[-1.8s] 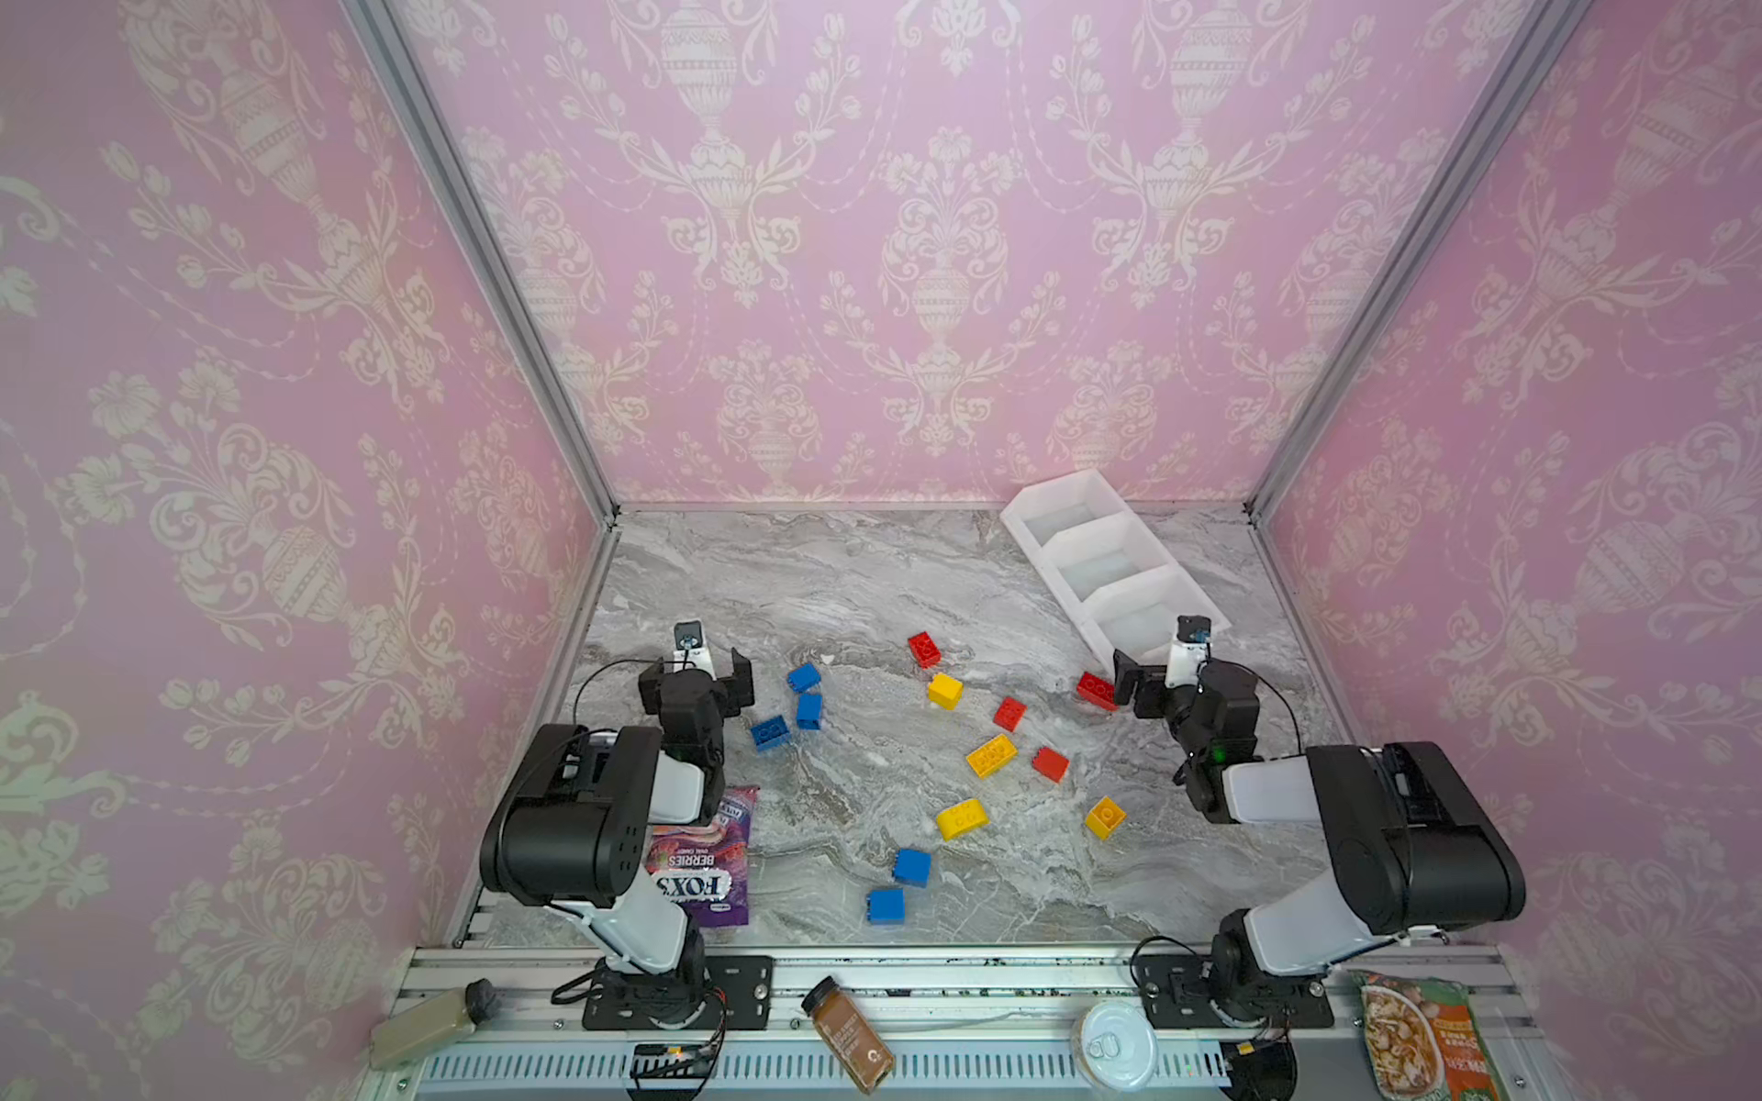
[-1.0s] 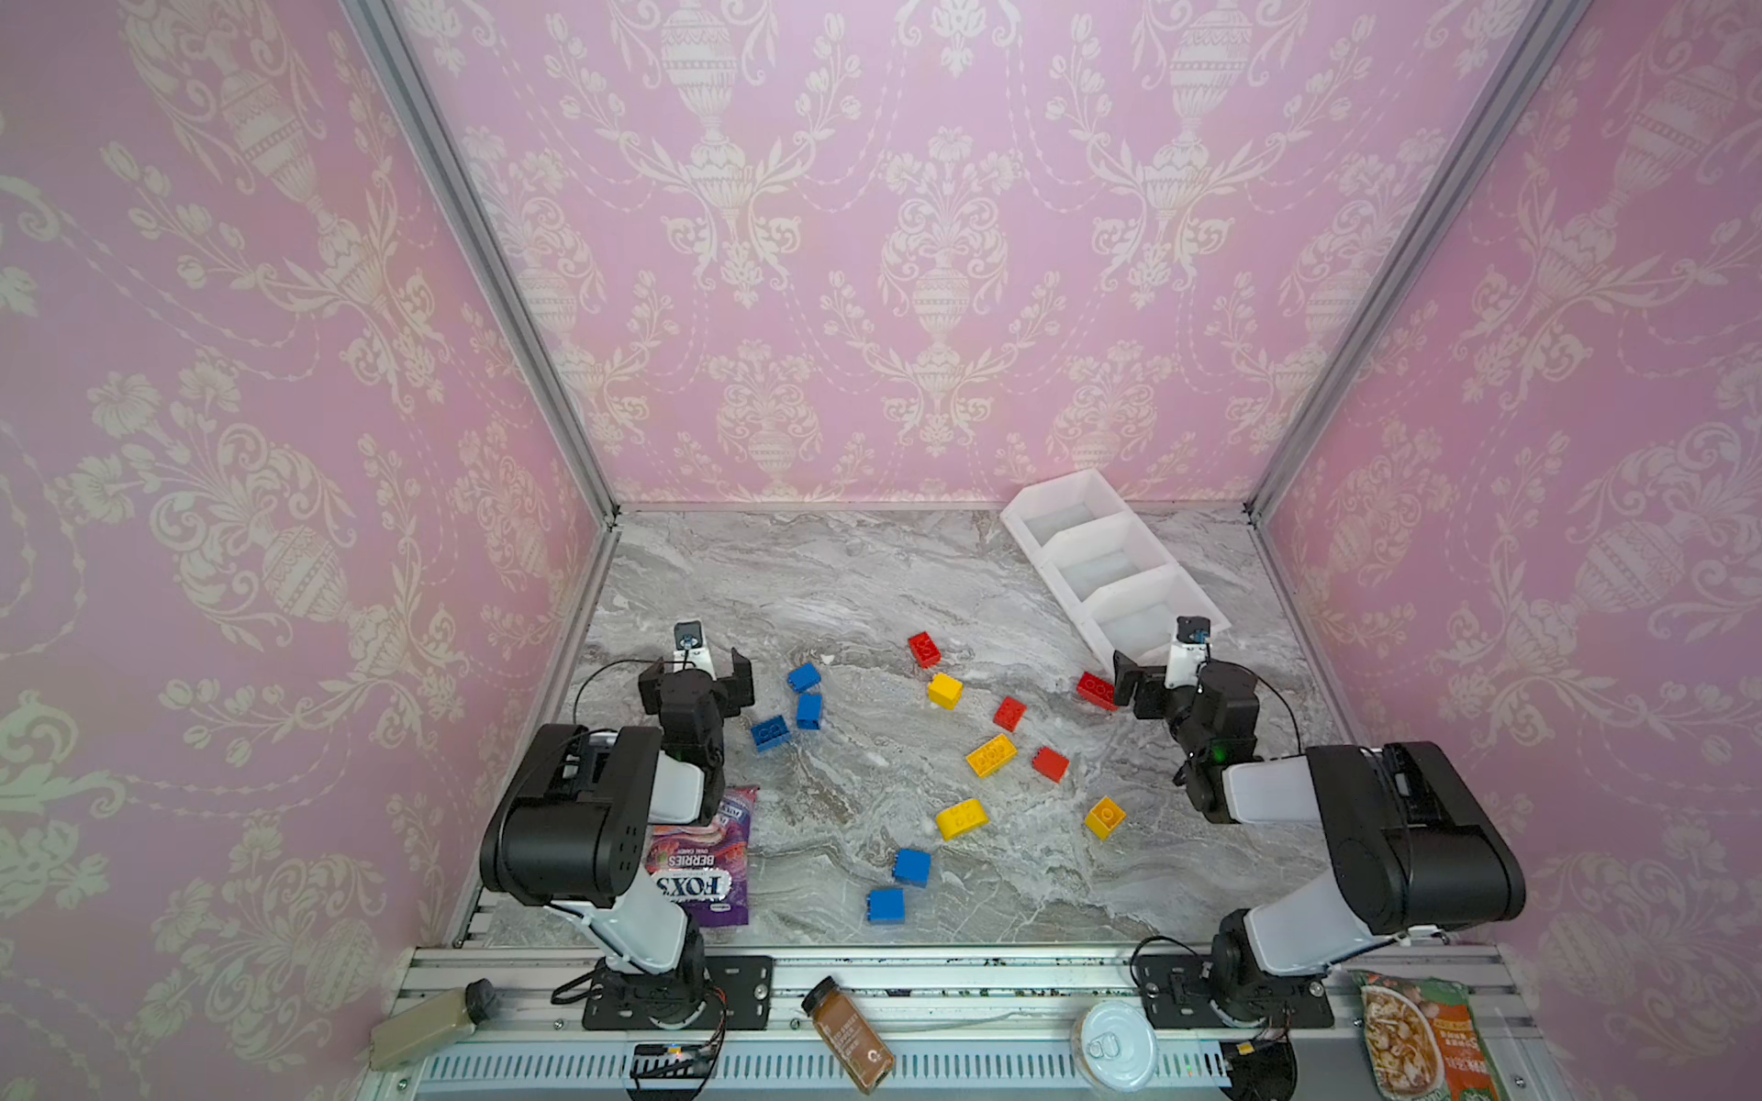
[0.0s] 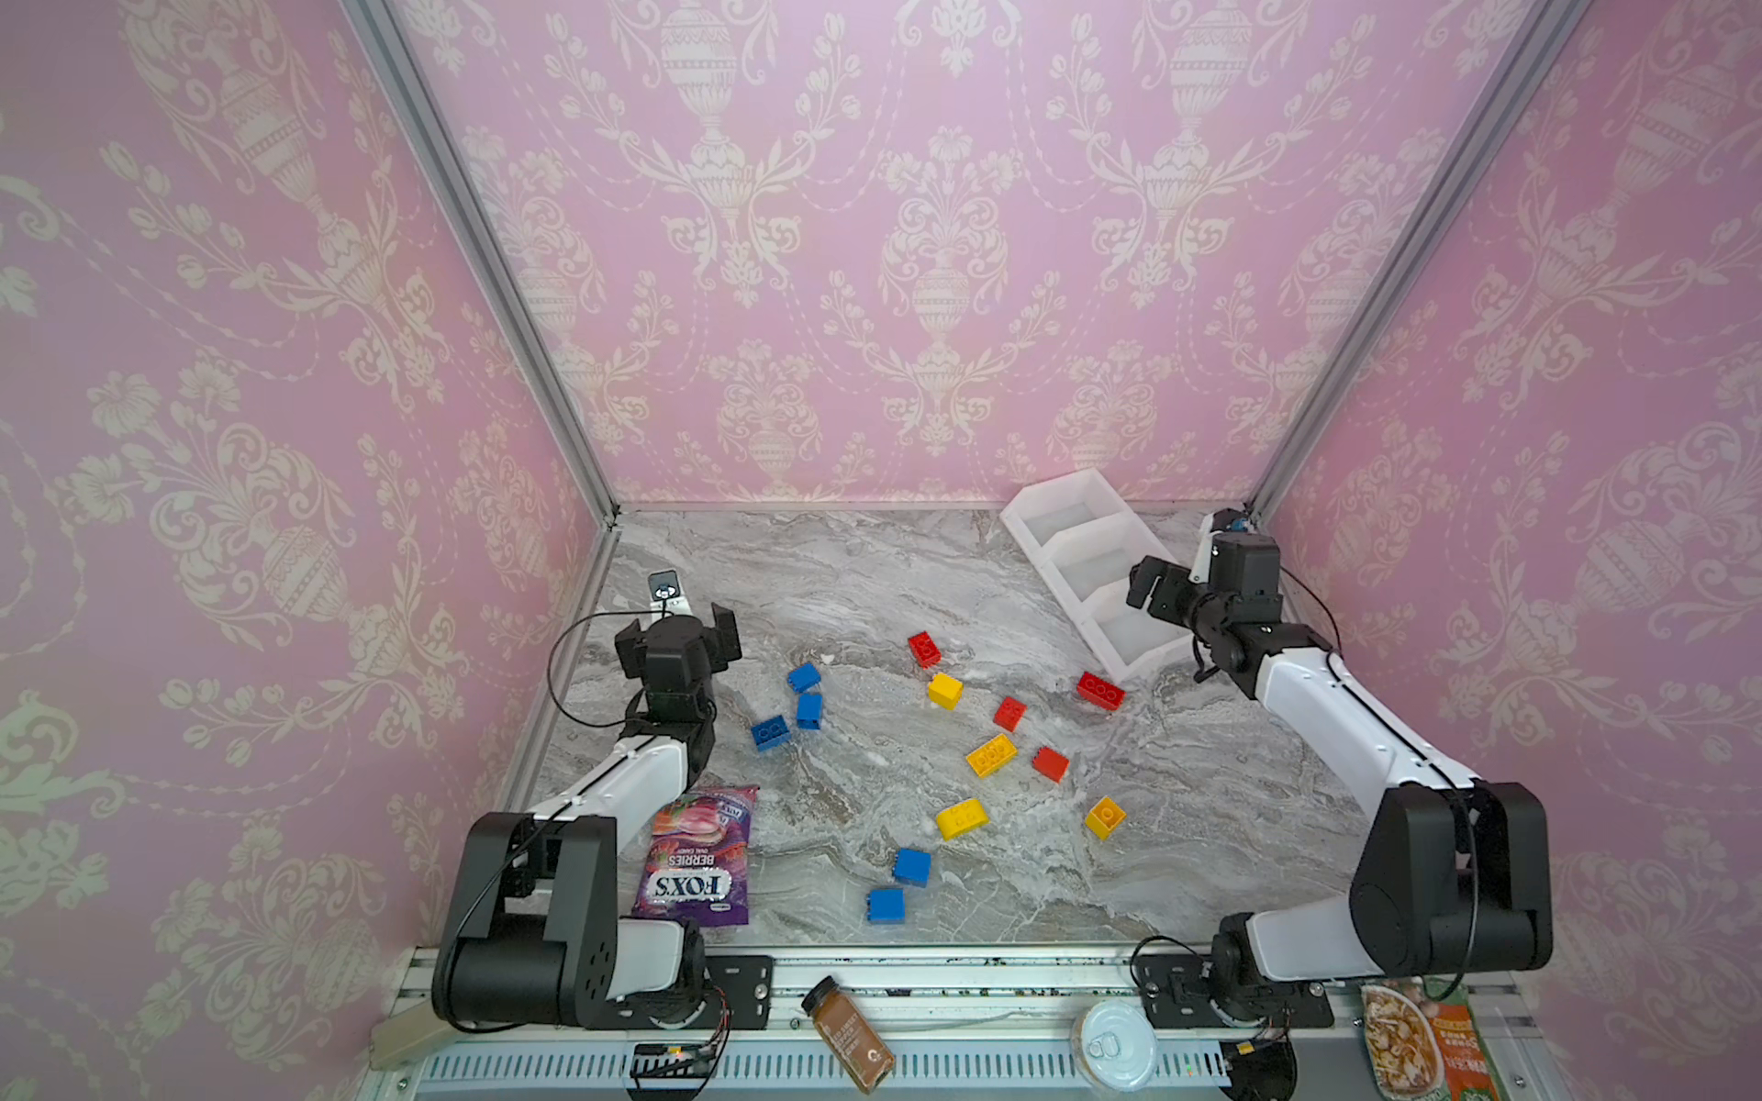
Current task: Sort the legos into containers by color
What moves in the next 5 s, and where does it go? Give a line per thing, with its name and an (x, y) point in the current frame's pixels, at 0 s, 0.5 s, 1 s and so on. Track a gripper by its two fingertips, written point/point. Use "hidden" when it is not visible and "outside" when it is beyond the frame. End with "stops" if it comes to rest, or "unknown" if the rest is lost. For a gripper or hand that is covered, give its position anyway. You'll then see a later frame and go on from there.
white three-compartment bin: (1112, 575) (1112, 575) (1111, 575) (1107, 575) (1102, 575) (1092, 575) (1052, 573) (995, 576) (958, 582) stops
robot's right gripper: (1133, 571)/(1197, 592) (1118, 552)/(1165, 585) (1133, 576)/(1155, 596) (1124, 574)/(1145, 593) (1125, 575)/(1138, 587) (1122, 577)/(1135, 587) (1084, 568)/(1096, 575) (1028, 565)/(1041, 571) (985, 574)/(999, 578) stops

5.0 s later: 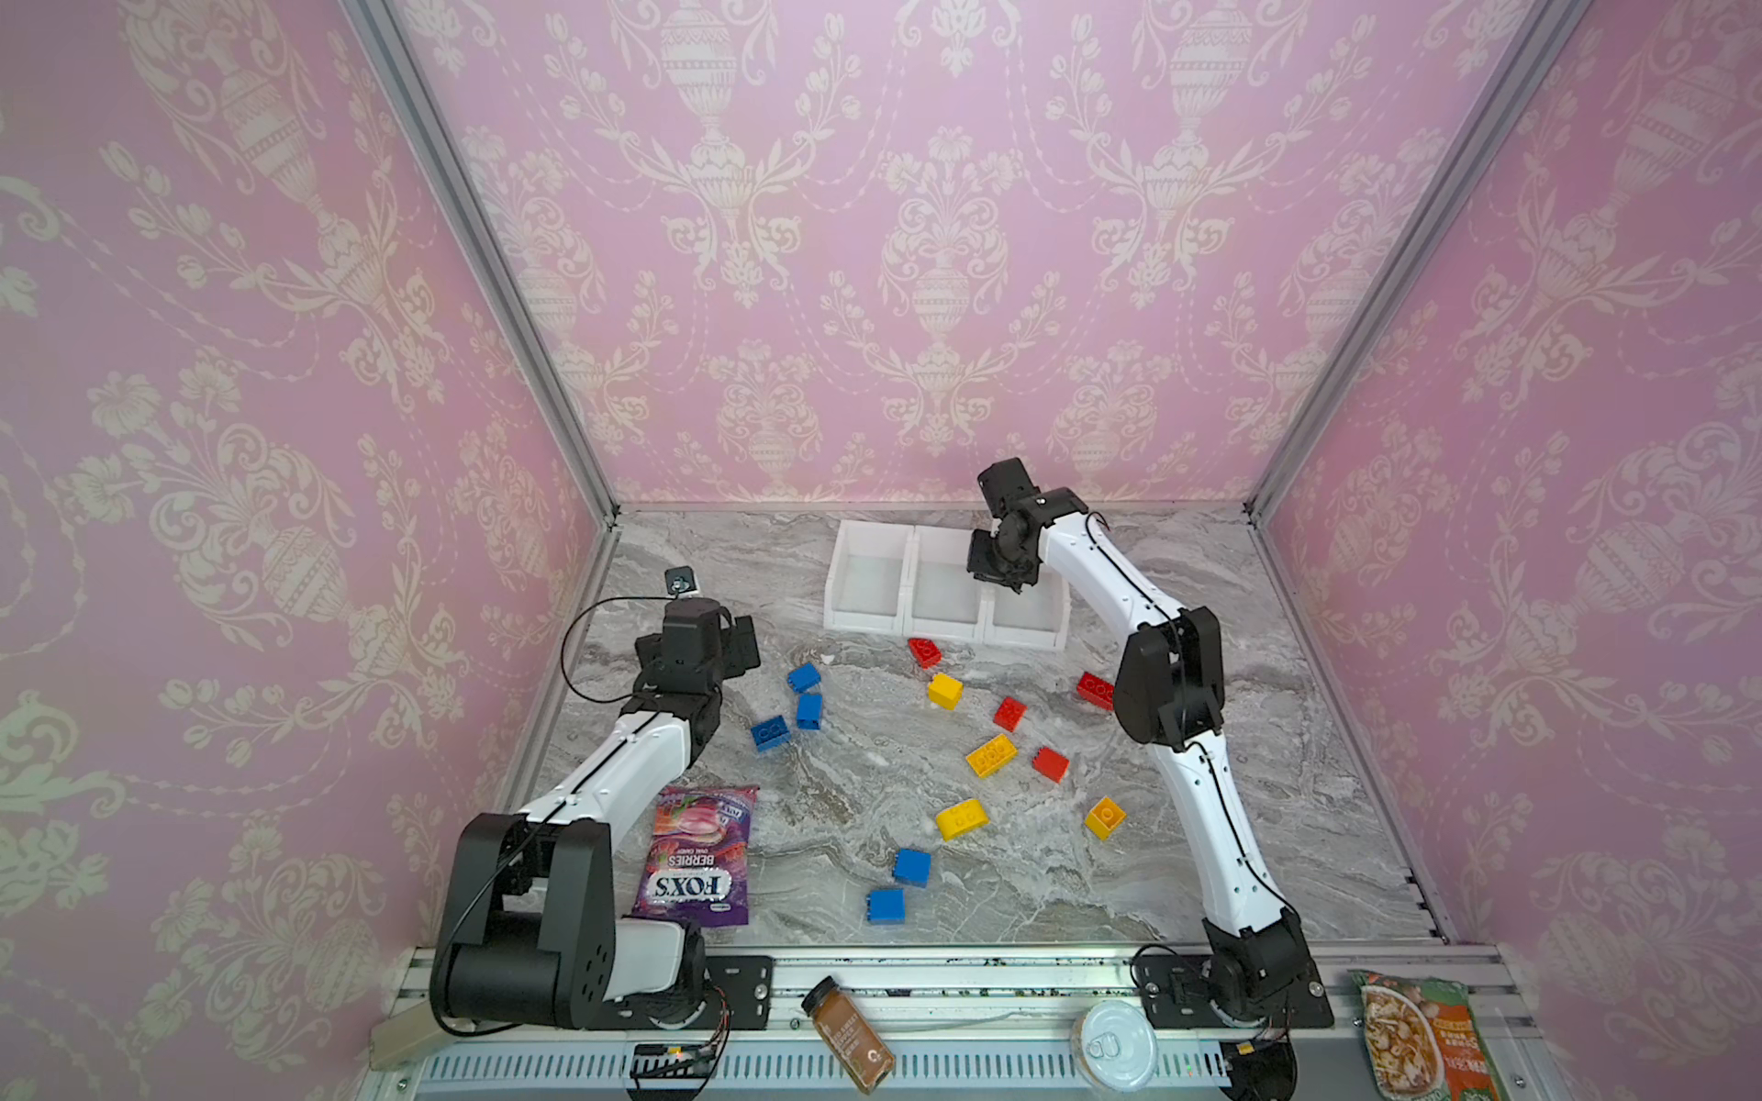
robot's left gripper: (667, 639)/(737, 625) (668, 640)/(738, 626) (700, 631)/(770, 619) (776, 673)/(828, 673) (789, 702)/(832, 705) (800, 712)/(829, 714) (805, 704)/(826, 706) (839, 570)/(860, 570) (864, 567)/(883, 568) (859, 575)/(877, 576) (850, 576)/(883, 579)
robot's right gripper: (979, 573)/(994, 576) (966, 557)/(994, 563) (977, 551)/(1025, 560) (1006, 604)/(1062, 613) (1005, 623)/(1062, 634) (1006, 620)/(1063, 631) (1009, 618)/(1066, 630) (1012, 637)/(1068, 653) stops

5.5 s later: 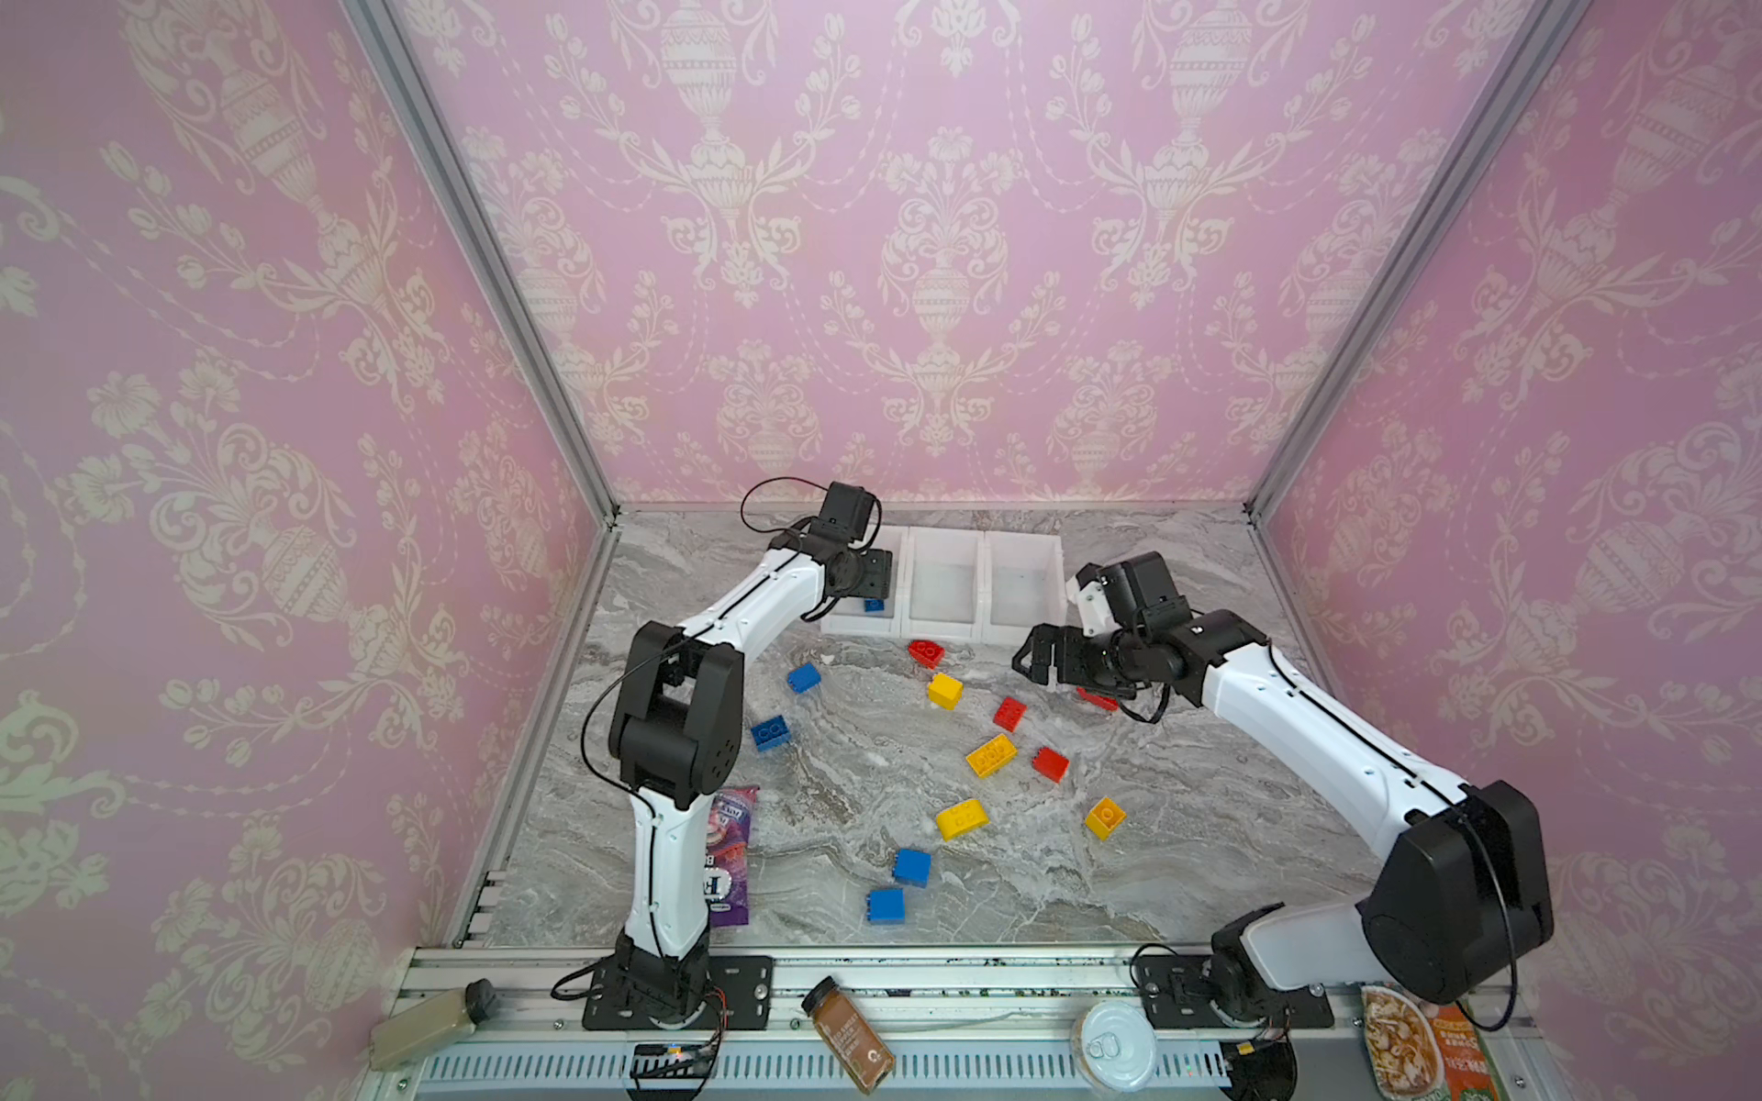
long yellow lego brick: (991, 754) (991, 754) (991, 754) (991, 754) (991, 754) (988, 742) (975, 680) (961, 618) (952, 603) stops
robot's left gripper: (839, 574)/(882, 577) (819, 587)/(873, 585) (814, 592)/(873, 590) (801, 589)/(862, 586) (787, 612)/(851, 607) (780, 628)/(844, 621) (775, 657)/(840, 648) (779, 672)/(843, 662) stops
robot's right gripper: (1014, 664)/(1074, 675) (970, 726)/(1031, 724) (966, 744)/(1024, 775) (969, 739)/(1010, 778) (975, 741)/(1004, 767) (980, 744)/(998, 758) (976, 688)/(997, 698) (940, 597)/(961, 600) stops

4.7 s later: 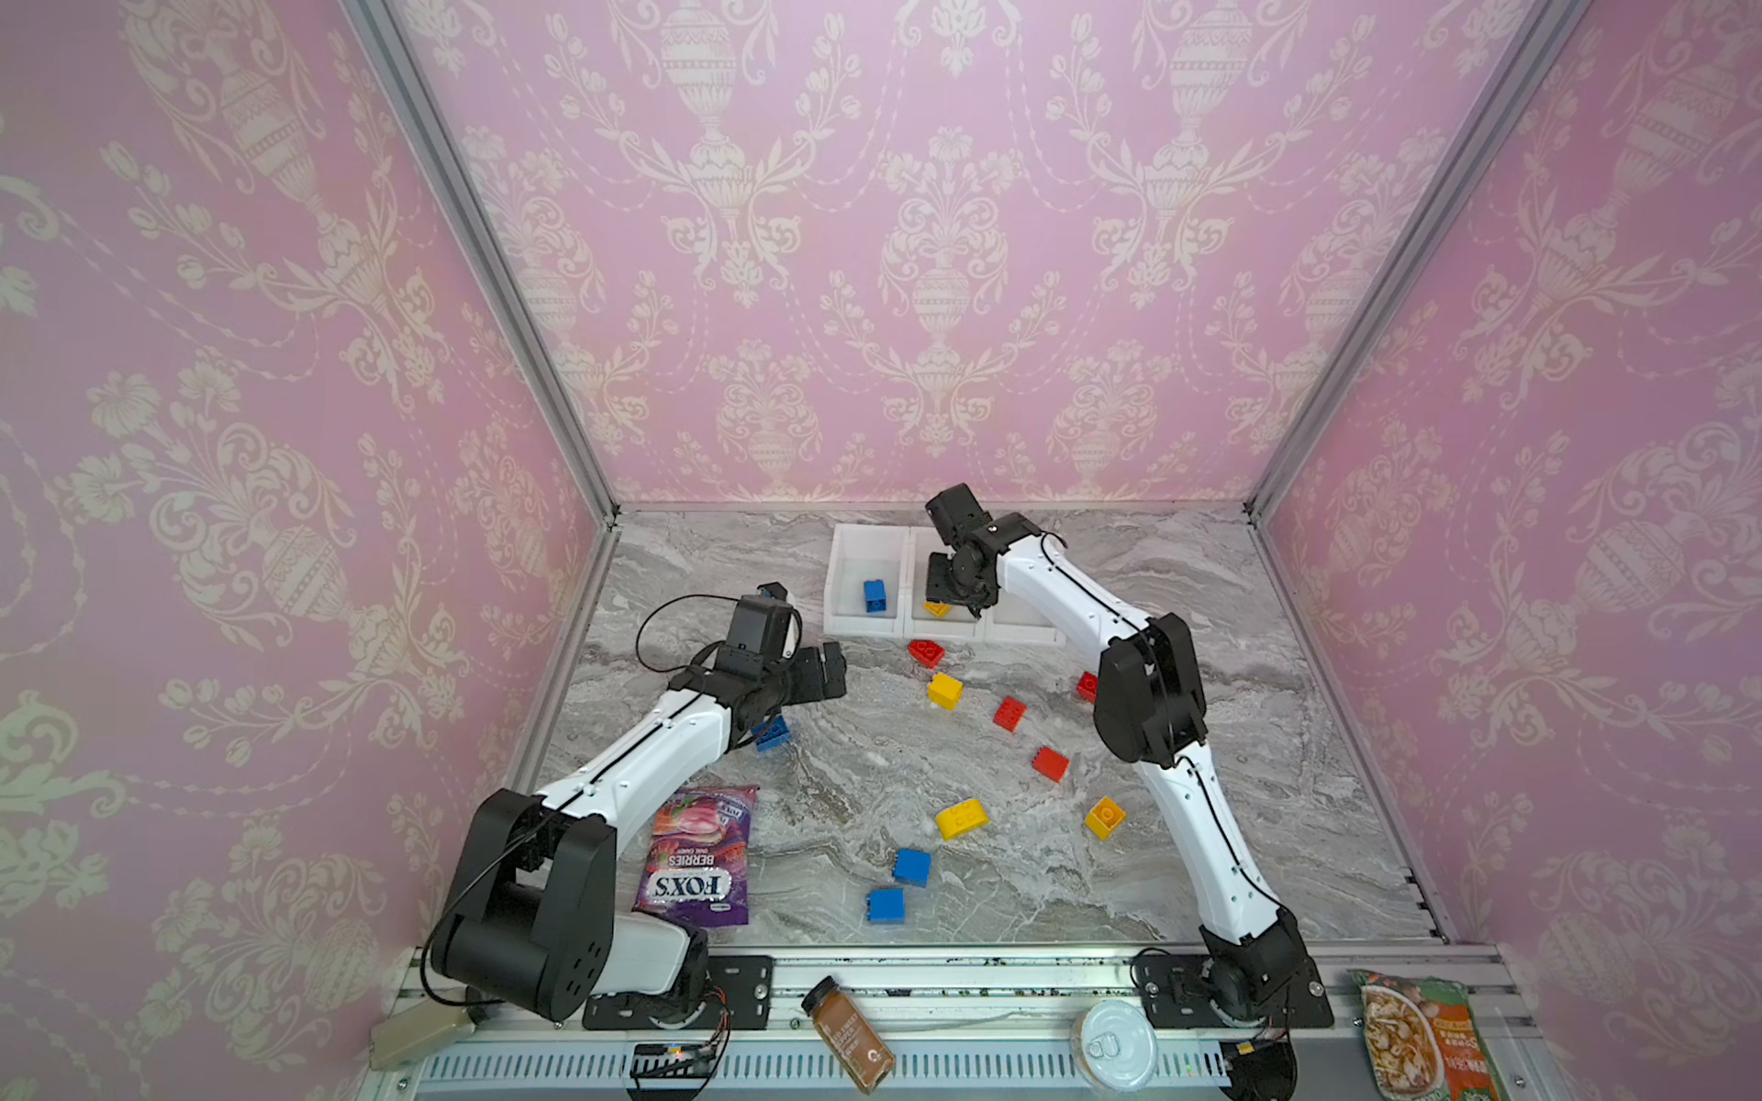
robot's left gripper: (781, 675)/(844, 665) (776, 677)/(841, 667) (773, 679)/(831, 676) (783, 667)/(833, 650) (781, 675)/(825, 657) (780, 678)/(824, 659) (786, 687)/(820, 670) (790, 685)/(817, 672) (790, 684)/(816, 671) (814, 606)/(841, 594) (849, 559)/(875, 551)
robot's right gripper: (935, 591)/(964, 595) (924, 583)/(971, 588) (910, 601)/(971, 601) (947, 638)/(1010, 643) (961, 650)/(1025, 659) (966, 651)/(1030, 661) (968, 653)/(1032, 664) (969, 651)/(1031, 664) (975, 655)/(1035, 671) (1003, 670)/(1061, 693) (1012, 666)/(1069, 689)

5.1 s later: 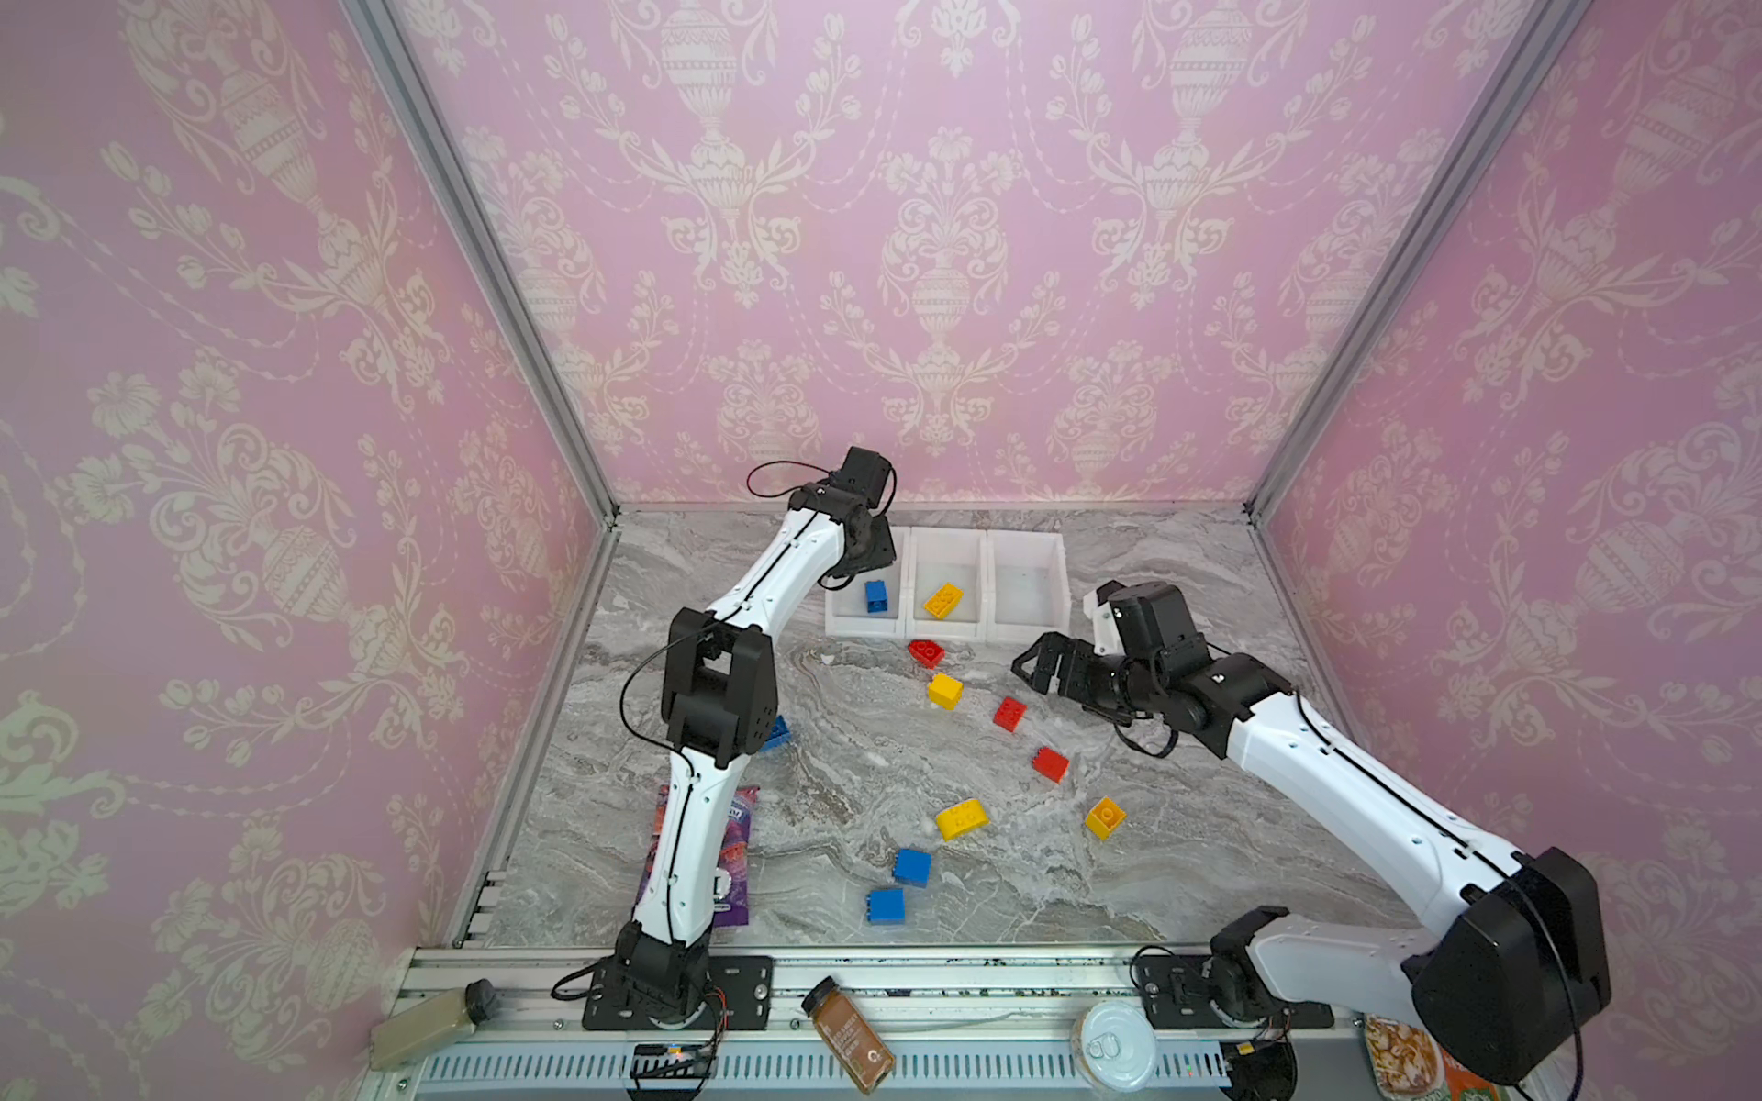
robot's left gripper: (850, 563)/(876, 556) (841, 573)/(874, 567) (838, 579)/(884, 572) (831, 584)/(895, 573) (829, 600)/(894, 589) (828, 604)/(892, 593) (829, 602)/(893, 591) (830, 602)/(894, 590) (828, 613)/(892, 600) stops
robot's right gripper: (1014, 665)/(1071, 690) (1019, 663)/(1076, 688) (1031, 669)/(1090, 695) (1054, 669)/(1122, 671) (1060, 685)/(1121, 672) (1070, 686)/(1127, 676) (1062, 697)/(1119, 686) (1066, 712)/(1110, 700) (1073, 700)/(1104, 690) (1082, 690)/(1102, 683) (1072, 671)/(1092, 665)

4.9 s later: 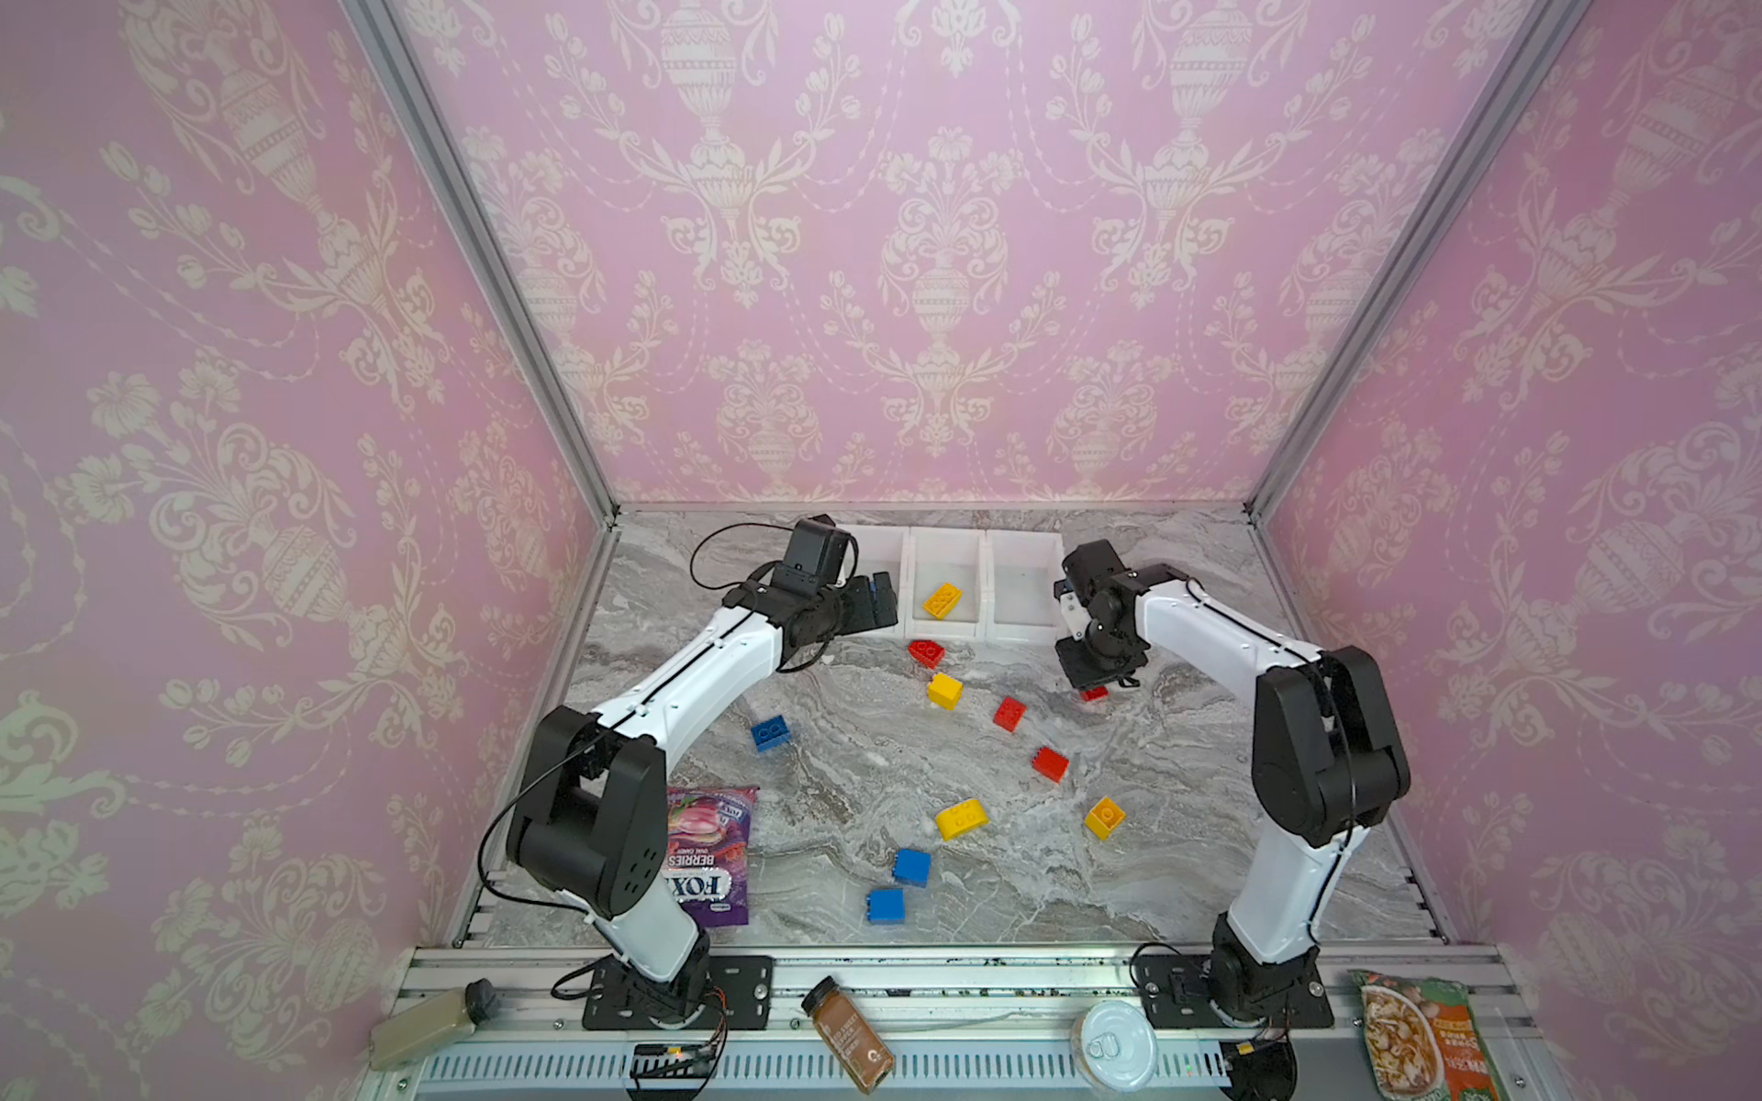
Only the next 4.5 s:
long red lego brick: (1088, 680) (1054, 597) (1027, 589) (1031, 607) (1038, 606) (1038, 606) hidden hidden (1038, 603) (1038, 601)
robot's left gripper: (831, 614)/(894, 600) (830, 632)/(893, 619) (826, 640)/(888, 627) (826, 640)/(888, 627) (826, 639)/(888, 626) (826, 640)/(888, 627) (796, 654)/(856, 635) (783, 651)/(842, 629) stops
robot's right gripper: (1076, 682)/(1095, 675) (1041, 596)/(1061, 591) (1018, 590)/(1036, 586) (1011, 595)/(1046, 587) (1004, 597)/(1047, 587) (995, 619)/(1045, 607) (923, 657)/(970, 643) (901, 672)/(951, 653) (899, 670)/(945, 650) (903, 660)/(937, 644)

